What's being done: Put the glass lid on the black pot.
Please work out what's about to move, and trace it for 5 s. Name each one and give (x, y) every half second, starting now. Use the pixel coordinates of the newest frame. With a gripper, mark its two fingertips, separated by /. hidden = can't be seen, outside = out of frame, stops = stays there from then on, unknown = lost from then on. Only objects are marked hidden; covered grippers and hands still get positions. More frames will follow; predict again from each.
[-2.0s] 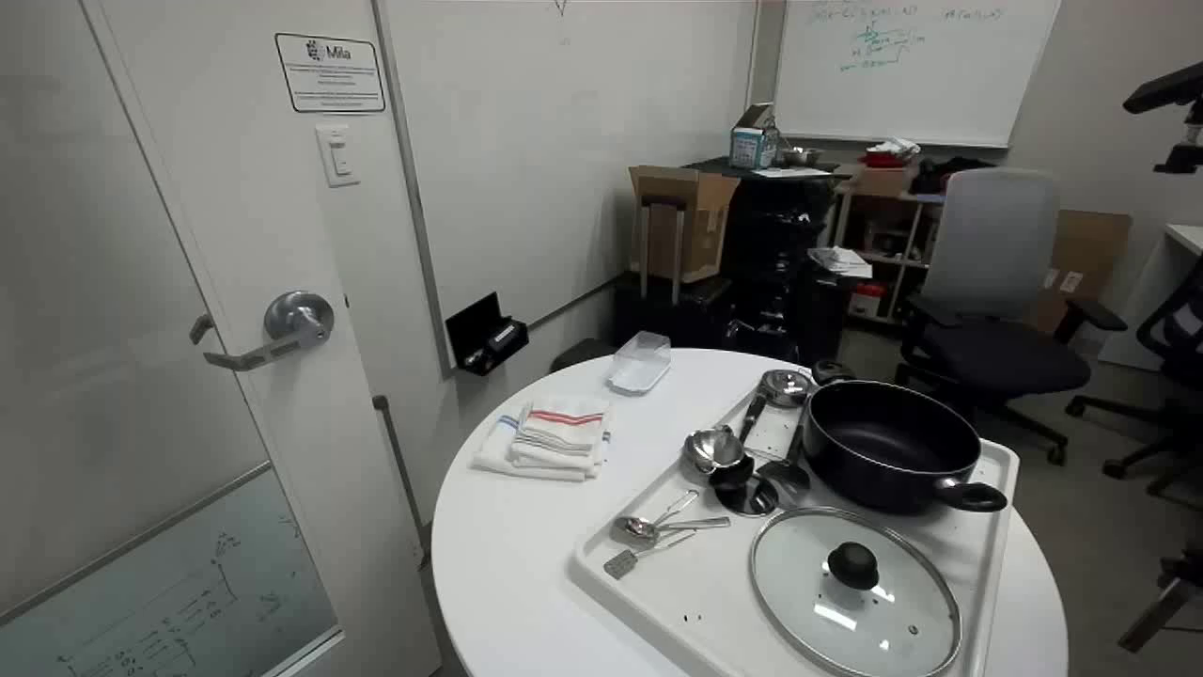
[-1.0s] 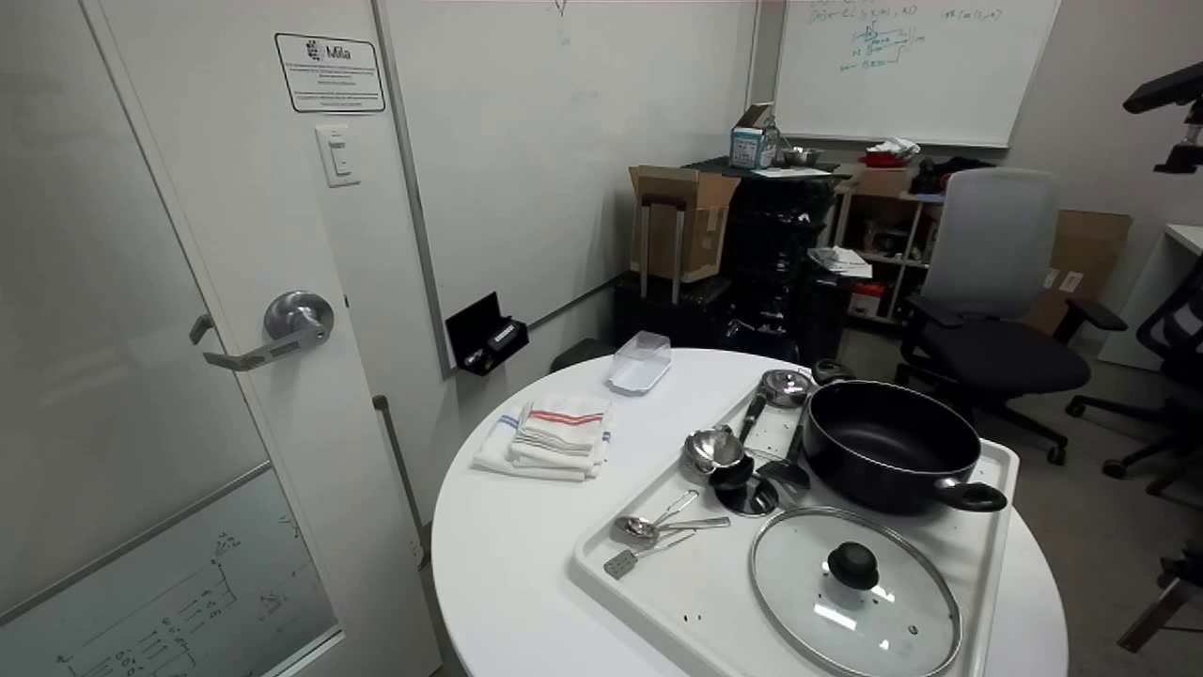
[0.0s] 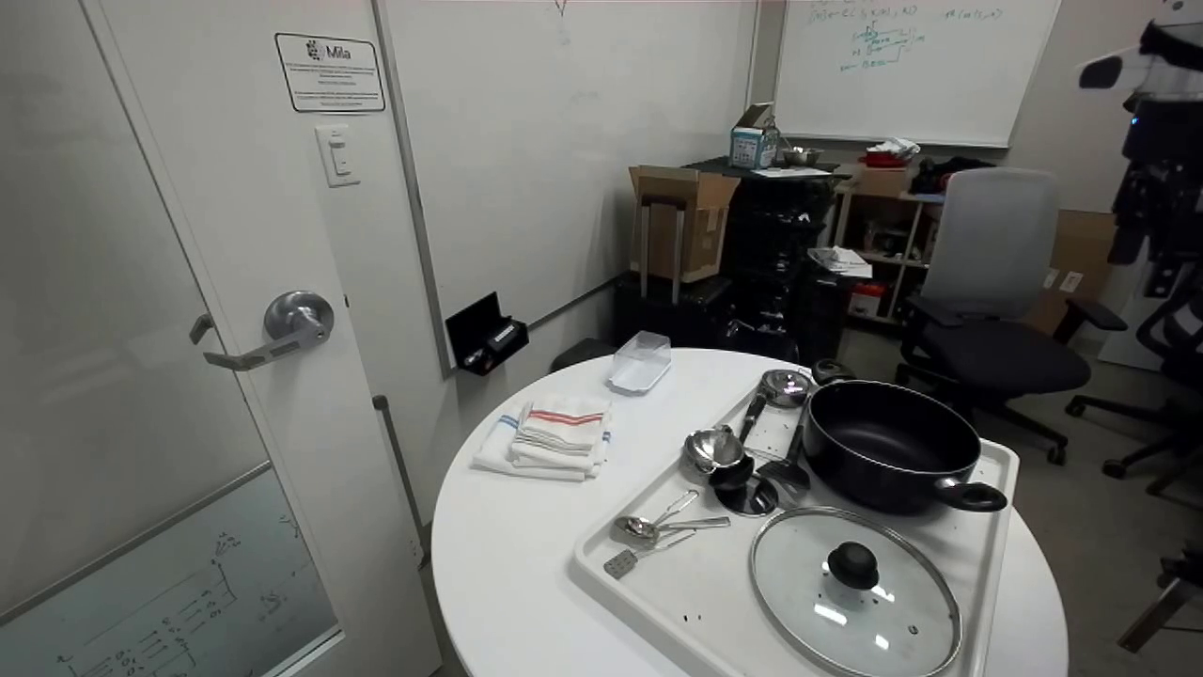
glass lid with black knob: (855, 590) (855, 590) (855, 590) (855, 590) (855, 590) (855, 590) (855, 590) (854, 590) (853, 592) (858, 589) (863, 560)
gripper: (1118, 259)/(1145, 294) (1047, 325)/(1083, 365) (972, 376)/(1006, 422) (922, 426)/(958, 477) (890, 475)/(927, 530) (867, 513)/(904, 573) (852, 532)/(886, 591) (849, 548)/(870, 586) (848, 549)/(865, 580) (850, 550)/(869, 583) (859, 519)/(881, 553)

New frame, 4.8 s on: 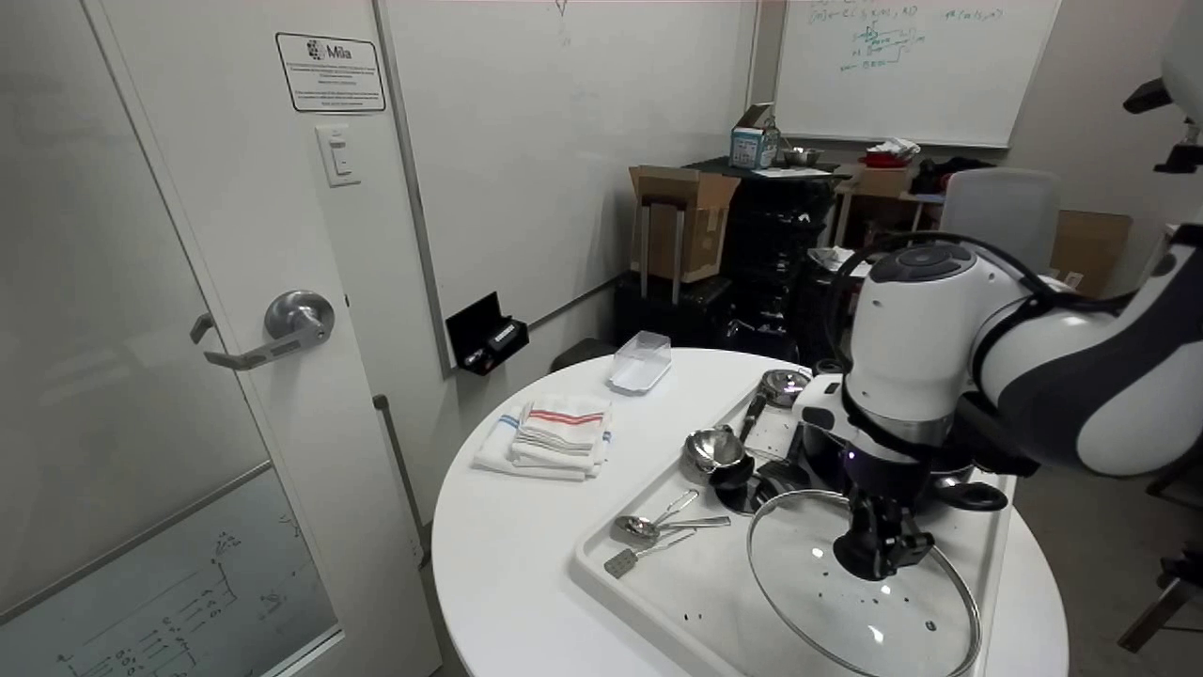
glass lid with black knob: (865, 583) (861, 526) (871, 467) (880, 410) (883, 394) (881, 397) (880, 401) (886, 414) (891, 416) stops
gripper: (856, 536)/(878, 570) (857, 480)/(877, 512) (868, 416)/(877, 440) (888, 376)/(890, 395) (893, 364)/(889, 379) (892, 370)/(885, 384) (890, 377)/(881, 389) (895, 390)/(885, 403) (900, 392)/(890, 404) stops

